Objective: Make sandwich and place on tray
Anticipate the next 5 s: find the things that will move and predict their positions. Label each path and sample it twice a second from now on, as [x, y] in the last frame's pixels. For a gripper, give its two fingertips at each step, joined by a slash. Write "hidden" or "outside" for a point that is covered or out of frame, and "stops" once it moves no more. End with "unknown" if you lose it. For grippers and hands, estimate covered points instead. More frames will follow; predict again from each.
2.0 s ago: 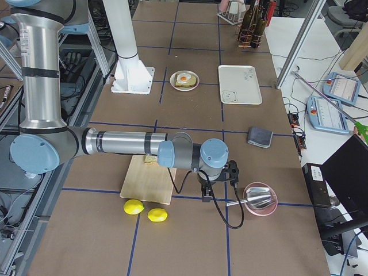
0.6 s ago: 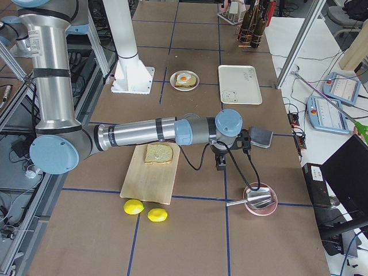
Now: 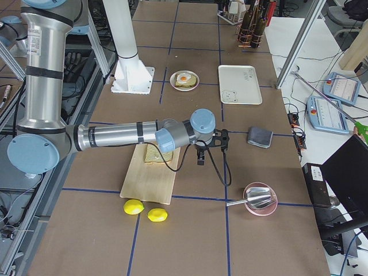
plain bread slice: [159, 154] [159, 154] [159, 154] [159, 154] [159, 154] [159, 154] [159, 154] [159, 154] [160, 151] [162, 147] [169, 133]
robot's left gripper: [226, 12]/[221, 16] [223, 17]/[220, 21] stops
robot's right gripper: [201, 143]/[200, 161] [180, 149]/[177, 166] [167, 151]/[164, 167] [162, 153]/[159, 166] [159, 156]/[158, 164] [158, 158]/[157, 166] [158, 158]/[156, 166] [157, 159]/[156, 166] [157, 161]/[157, 163] [159, 154]/[159, 156] [170, 140]/[170, 141]

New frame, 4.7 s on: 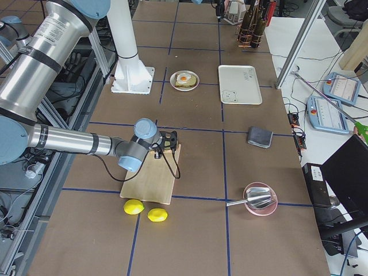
plain bread slice: [163, 145] [176, 121] [190, 98] [201, 77] [196, 77] [192, 77] [188, 78] [187, 79] hidden hidden hidden
robot's left gripper: [222, 19]/[219, 22] [222, 19]/[219, 22] [220, 24]/[218, 26] [215, 30]/[214, 32] [215, 31]/[214, 33] [215, 32]/[214, 34] [214, 33]/[213, 35] [205, 47]/[204, 50] [192, 60]/[192, 63] [185, 68]/[185, 70] [183, 70]/[183, 72]
robot's right gripper: [163, 149]/[163, 150] [180, 127]/[180, 128] [200, 96]/[200, 97] [195, 78]/[195, 79] [186, 77]/[186, 78] [185, 78]/[184, 78] [187, 75]/[186, 81] [200, 76]/[198, 88] [210, 89]/[209, 100] [212, 98]/[214, 110] [213, 99]/[215, 112]

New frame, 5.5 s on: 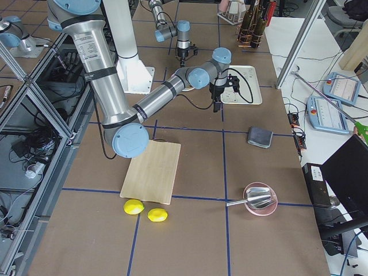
plain bread slice: hidden hidden [188, 72] [204, 68] [228, 68] [243, 72] [243, 74] [243, 77] stops
round white plate: [185, 81] [184, 79] [185, 77] [201, 73] [224, 74] [239, 76] [240, 79] [240, 81] stops
egg-topped bread slice: hidden hidden [187, 77] [202, 74] [225, 74] [240, 77] [240, 79] [241, 82] stops
robot's left gripper: [182, 73]/[182, 74] [182, 73]/[182, 73] [183, 69]/[183, 69] [194, 65]/[194, 65] [214, 66]/[214, 66] [226, 71]/[227, 71] [228, 75]/[229, 75] [227, 74]/[230, 75] [221, 65]/[230, 65] [218, 45]/[223, 49] [222, 23]/[221, 29]
robot's right gripper: [213, 99]/[215, 112] [213, 100]/[215, 113] [214, 105]/[216, 118] [213, 125]/[218, 140] [211, 153]/[217, 169] [208, 165]/[213, 184] [208, 166]/[213, 185] [209, 165]/[215, 185] [209, 166]/[214, 185] [205, 172]/[209, 192] [203, 176]/[205, 197]

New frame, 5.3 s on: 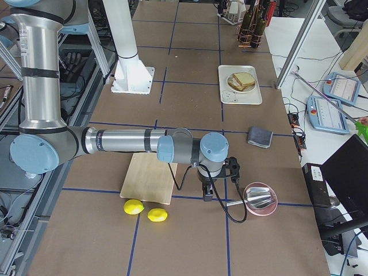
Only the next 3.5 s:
robot's left gripper: [224, 9]/[221, 17] outside outside/[209, 1] outside stops

